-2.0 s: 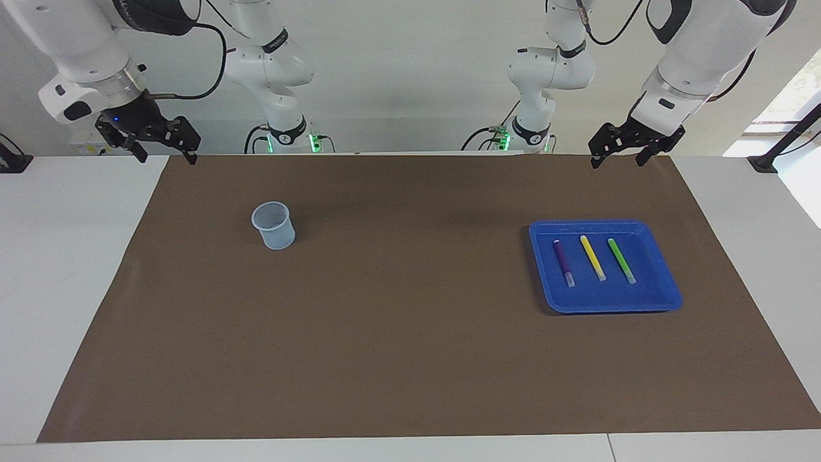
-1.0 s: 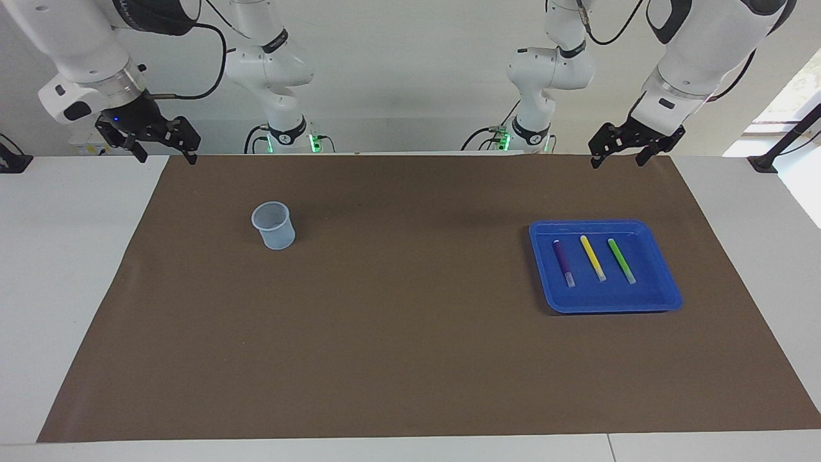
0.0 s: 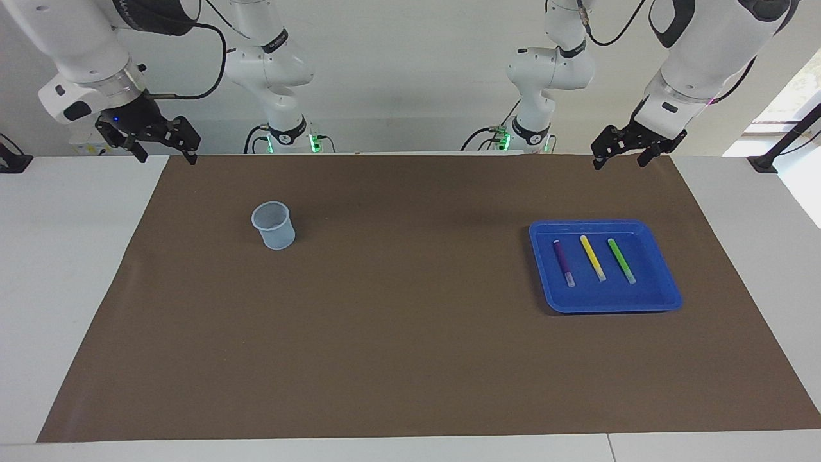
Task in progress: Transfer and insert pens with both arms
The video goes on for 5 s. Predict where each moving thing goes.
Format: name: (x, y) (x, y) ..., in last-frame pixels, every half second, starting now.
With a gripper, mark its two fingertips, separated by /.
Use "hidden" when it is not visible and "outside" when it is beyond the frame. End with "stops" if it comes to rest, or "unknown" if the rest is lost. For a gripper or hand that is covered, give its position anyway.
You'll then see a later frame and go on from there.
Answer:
green pen: (621, 261) (621, 261) (621, 261) (621, 261) (621, 261) (621, 261) (621, 261) (623, 257) (610, 237) (569, 204) (511, 165)
robot's left gripper: (598, 167)/(639, 164) (617, 197)/(652, 193) (618, 249)/(650, 244) (612, 264)/(643, 259) (610, 267)/(639, 262) (612, 266)/(630, 263) (618, 266)/(623, 265) (619, 265)/(624, 264) (620, 249)/(626, 247) (571, 215)/(575, 211) (514, 171)/(517, 166)

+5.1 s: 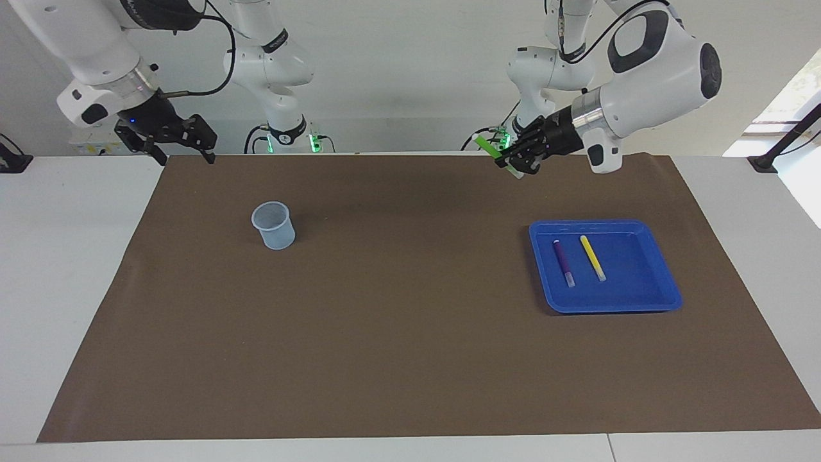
green pen: (499, 158) (413, 144) (383, 142) (376, 140) (379, 140) (380, 141) (380, 141) (380, 141) (367, 148) (312, 166) (263, 190)
robot's left gripper: (501, 165)/(503, 159) (415, 151)/(415, 144) (384, 150)/(384, 144) (378, 148)/(378, 143) (381, 148)/(381, 143) (382, 149)/(381, 144) (382, 149)/(381, 144) (383, 150)/(382, 145) (383, 153)/(382, 141) (394, 163)/(389, 133) (432, 179)/(431, 150)
robot's right gripper: (164, 162)/(209, 161) (235, 181)/(265, 176) (289, 170)/(313, 169) (335, 155)/(364, 154) (346, 143)/(376, 141) (362, 132)/(392, 129) (367, 136)/(387, 134) (373, 137)/(379, 137) (367, 140)/(374, 139) (299, 161)/(307, 161) (254, 189)/(262, 189)

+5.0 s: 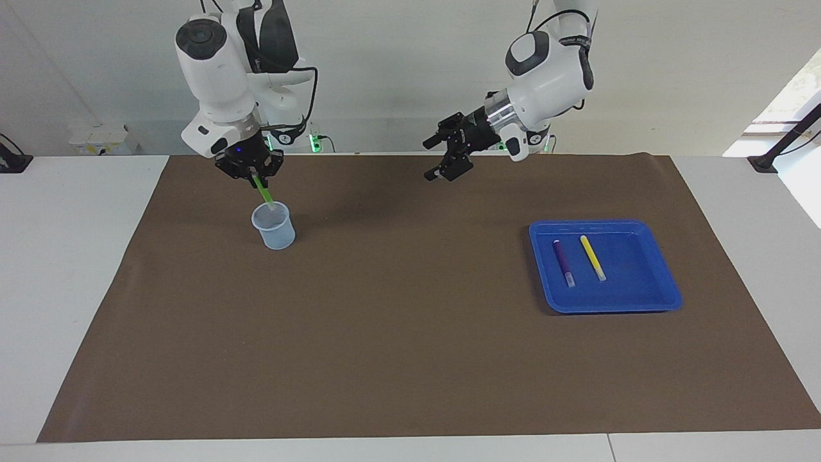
green pen: (263, 190) (261, 196) (273, 220) stops
yellow pen: (593, 258) (593, 258) (593, 258) (593, 258) (593, 258) (593, 258) (593, 258) (594, 258) (595, 254) (581, 229) (525, 189)
robot's left gripper: (428, 178)/(426, 149) (466, 193)/(470, 168) (514, 199)/(531, 181) (566, 216)/(594, 207) (589, 246)/(623, 245) (582, 261)/(614, 260) (581, 263)/(607, 263) (591, 265)/(597, 265) (593, 261)/(599, 261) (579, 237)/(585, 235) (528, 199)/(530, 195)
robot's right gripper: (256, 187)/(264, 186) (256, 195)/(264, 194) (243, 193)/(275, 190) (273, 156)/(307, 144) (322, 169)/(346, 162) (357, 186)/(370, 183) (365, 192)/(377, 192) (367, 190)/(377, 190) (376, 186)/(388, 184) (372, 189)/(384, 188) (389, 185)/(400, 184)

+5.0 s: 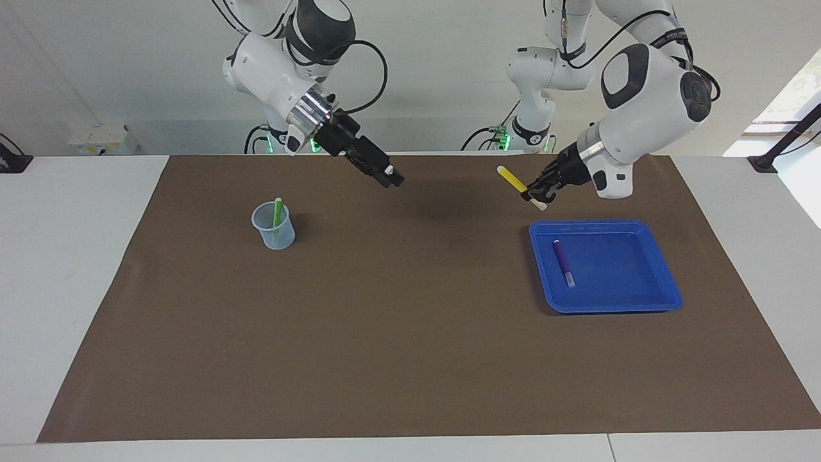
yellow pen: (522, 187) (470, 173) (447, 166) (442, 164) (442, 165) (443, 167) (440, 168) (420, 173) (371, 177) (326, 185) (282, 193)
robot's left gripper: (525, 198)/(527, 193) (473, 181)/(474, 175) (449, 175)/(450, 169) (446, 172)/(447, 166) (446, 174)/(447, 169) (446, 176)/(447, 170) (446, 177)/(447, 169) (456, 186)/(459, 156) (503, 203)/(515, 180) (546, 222)/(574, 211) (548, 246)/(580, 243)
robot's right gripper: (390, 185)/(402, 184) (410, 179)/(425, 177) (417, 161)/(443, 156) (419, 164)/(442, 160) (423, 162)/(446, 158) (435, 162)/(442, 160) (436, 162)/(441, 161) (421, 168)/(427, 168) (360, 173)/(367, 172) (301, 183)/(309, 183) (268, 188)/(275, 187)

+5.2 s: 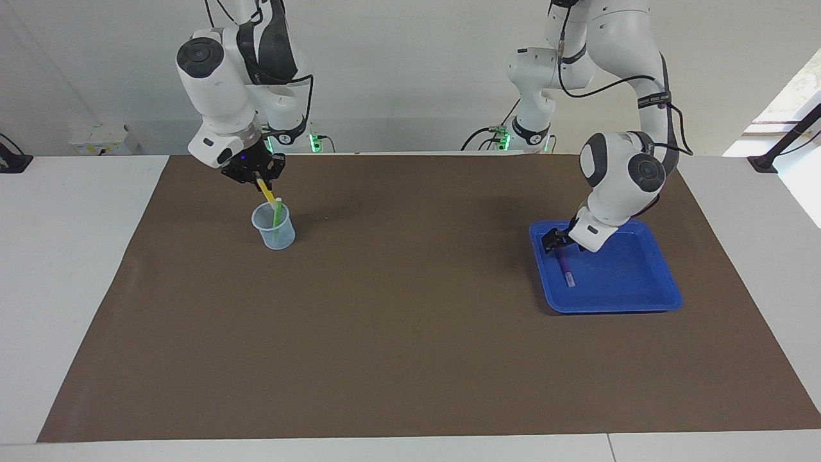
yellow pen: (268, 195) (269, 208) (273, 231) stops
purple pen: (563, 263) (563, 263) (563, 263) (563, 263) (567, 257) (566, 230) (531, 193) (479, 176) (453, 173) (446, 173) (445, 173)
robot's left gripper: (547, 252)/(578, 249) (545, 260)/(577, 258) (549, 269)/(575, 268) (557, 271)/(567, 271) (563, 270)/(569, 270) (571, 240)/(577, 238) (534, 200)/(538, 197) (478, 182)/(480, 177) (450, 181)/(452, 175) stops
robot's right gripper: (262, 189)/(269, 188) (257, 192)/(273, 189) (258, 188)/(295, 181) (302, 183)/(332, 175) (340, 188)/(363, 184) (386, 207)/(402, 206) (400, 204)/(416, 203) (414, 195)/(432, 193) (423, 168)/(445, 163) (423, 167)/(444, 161) (432, 167)/(440, 165)

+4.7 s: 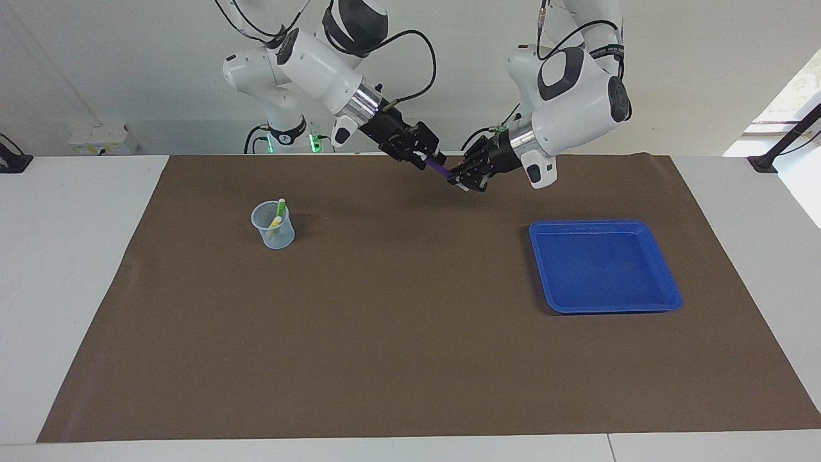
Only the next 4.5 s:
purple pen: (445, 173) (445, 173) (389, 180) (297, 186) (258, 193) (268, 221) (271, 231) stops
robot's left gripper: (450, 182)/(451, 176) (449, 183)/(450, 177) (449, 189)/(452, 167) (463, 198)/(469, 170) (467, 199)/(472, 171) (514, 208)/(527, 184) (574, 184)/(606, 171) (589, 157)/(632, 155) (588, 170)/(630, 168) (585, 160)/(628, 159)
robot's right gripper: (425, 167)/(443, 162) (433, 167)/(438, 166) (412, 173)/(417, 172) (284, 183)/(291, 182) (248, 191)/(256, 190) (244, 194)/(261, 190) (218, 188)/(261, 180) (181, 162)/(228, 159) (163, 155)/(210, 154) (139, 157)/(185, 158)

